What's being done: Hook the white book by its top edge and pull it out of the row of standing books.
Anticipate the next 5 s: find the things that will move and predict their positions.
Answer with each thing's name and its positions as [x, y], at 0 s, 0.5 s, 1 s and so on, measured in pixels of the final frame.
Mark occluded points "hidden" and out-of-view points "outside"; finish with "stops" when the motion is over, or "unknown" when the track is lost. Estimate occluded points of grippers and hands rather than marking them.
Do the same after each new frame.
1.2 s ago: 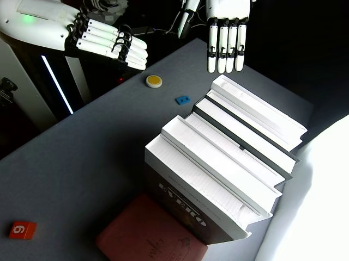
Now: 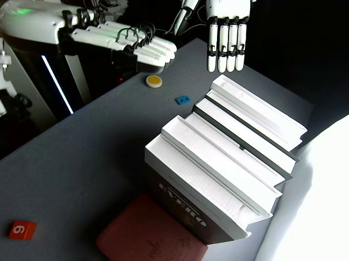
white hardcover book: [206, 179] [206, 179] [206, 179] [202, 175] [196, 168] [189, 160] [176, 152] [166, 149] [159, 149] [152, 152] [151, 156]
left robot hand: [124, 54] [138, 79] [150, 100] [144, 104] [129, 99] [115, 95] [95, 91] [83, 87] [75, 95] [71, 110] [73, 118]

